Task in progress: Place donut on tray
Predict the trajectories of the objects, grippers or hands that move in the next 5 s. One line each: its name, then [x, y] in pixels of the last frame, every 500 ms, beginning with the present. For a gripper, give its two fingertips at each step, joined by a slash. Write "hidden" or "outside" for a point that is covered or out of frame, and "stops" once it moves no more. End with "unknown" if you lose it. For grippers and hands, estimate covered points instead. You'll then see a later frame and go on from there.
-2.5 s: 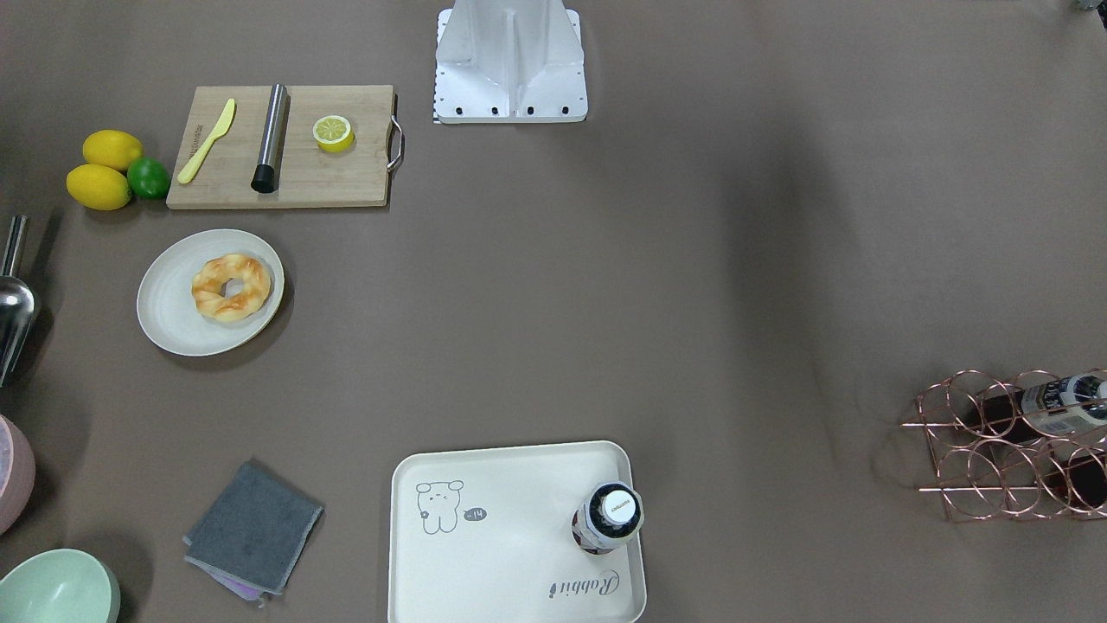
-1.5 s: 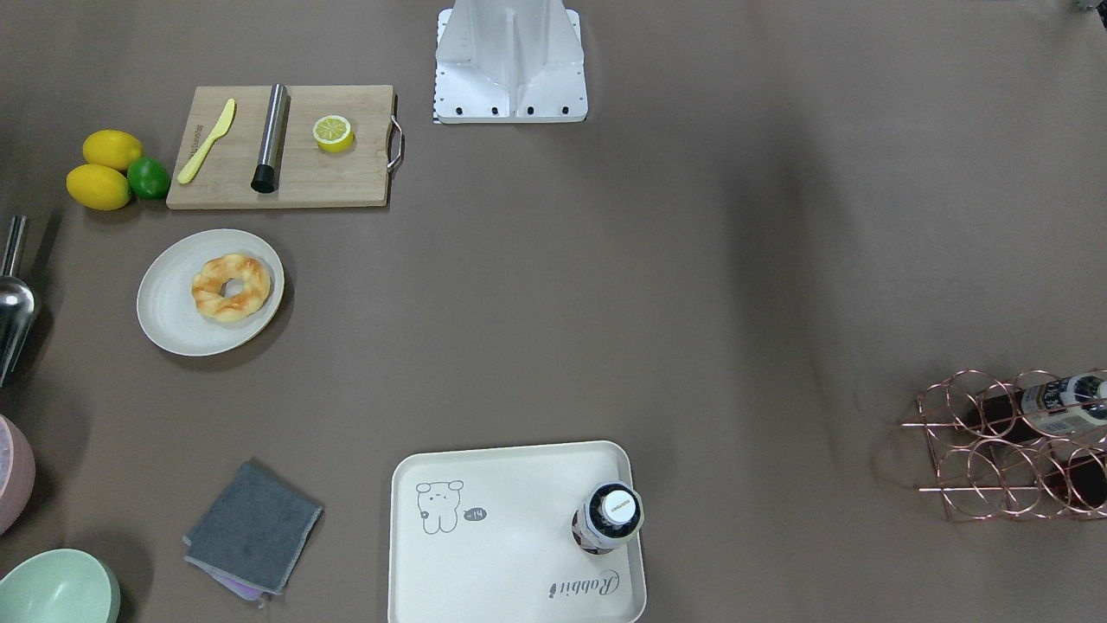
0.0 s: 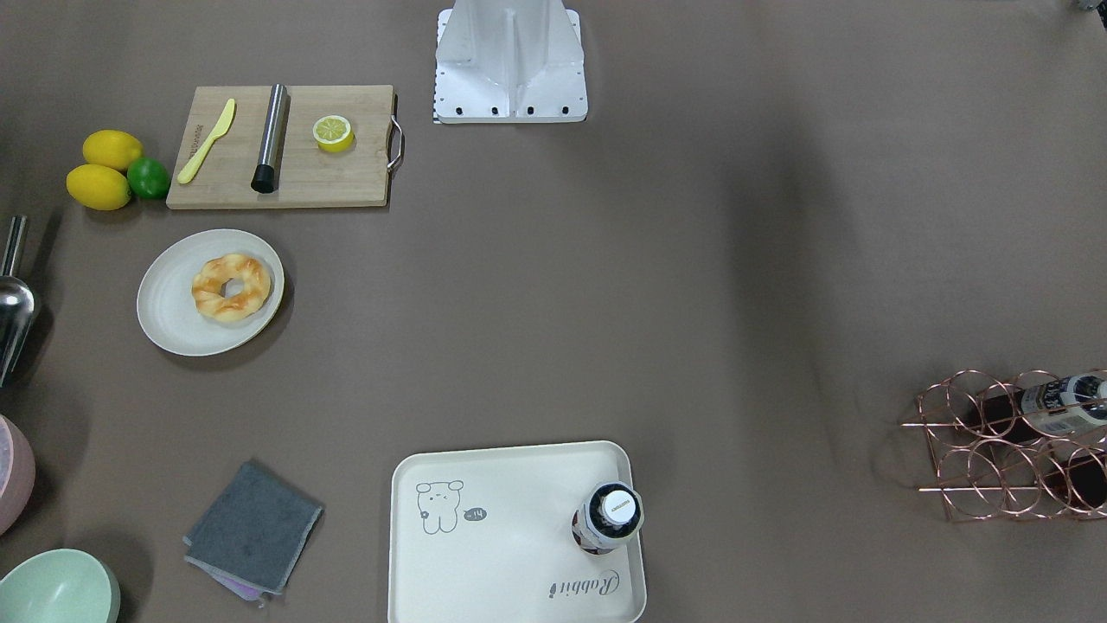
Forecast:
black robot gripper: outside outside outside outside outside outside outside [47, 280]/[57, 299] [123, 283]/[130, 302] [138, 285]/[145, 304] [153, 288]/[160, 307]

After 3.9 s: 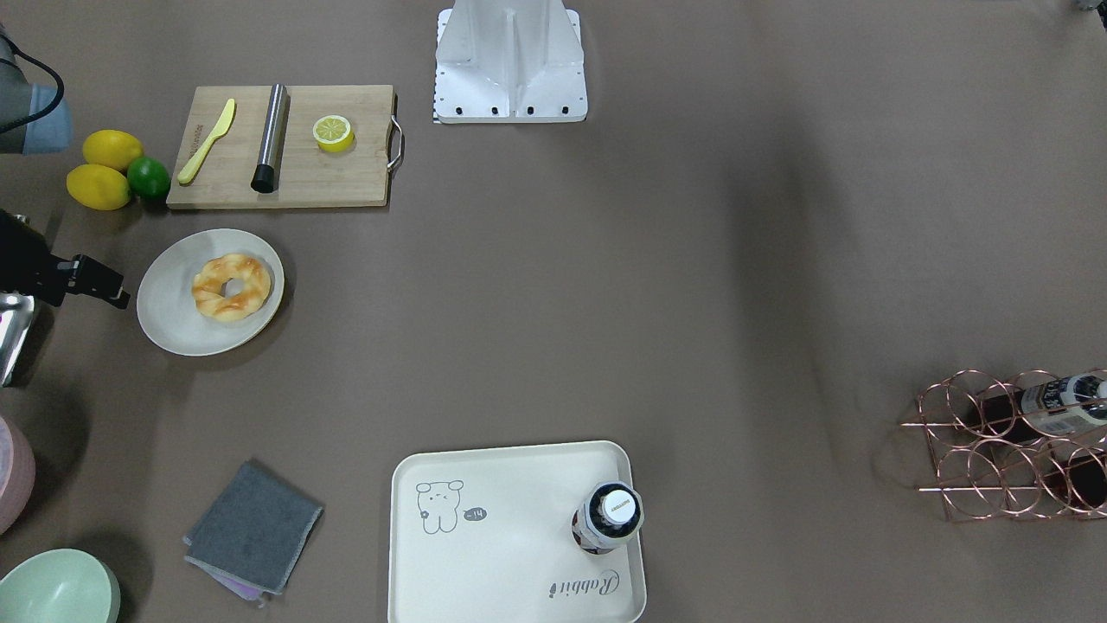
round white plate: [211, 292] [211, 292] [211, 292] [218, 294] [240, 300] [271, 320] [311, 365] [350, 410] [392, 452] [433, 495] [460, 523]
golden donut: [232, 287] [232, 287] [232, 287] [239, 289] [262, 296] [296, 316] [337, 360] [378, 404] [418, 447] [458, 490] [485, 518]
black robot gripper: [119, 282]/[126, 301] [134, 285]/[141, 304] [149, 287]/[156, 306] [163, 290]/[169, 306] [176, 292]/[179, 299] [204, 311]/[206, 316] [241, 353]/[242, 358] [278, 395]/[280, 400] [325, 430]/[326, 435] [373, 464]/[372, 470] [403, 486]/[400, 494]

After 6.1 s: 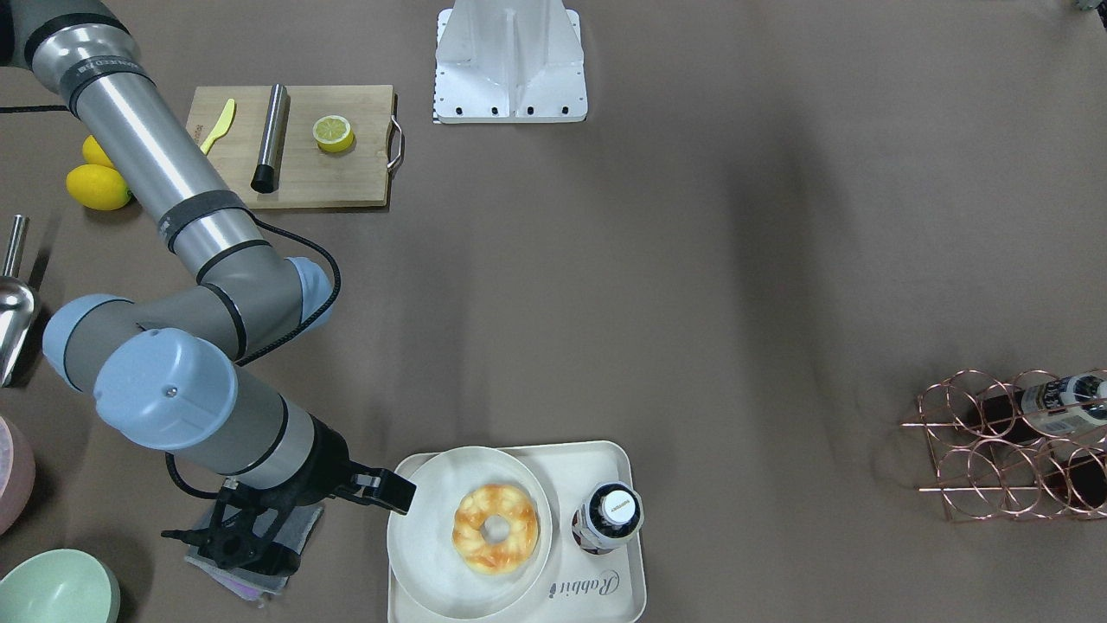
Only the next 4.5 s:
black robot gripper: [412, 495]/[405, 507] [288, 419]/[289, 435] [164, 344]/[174, 363] outside outside outside outside outside outside outside

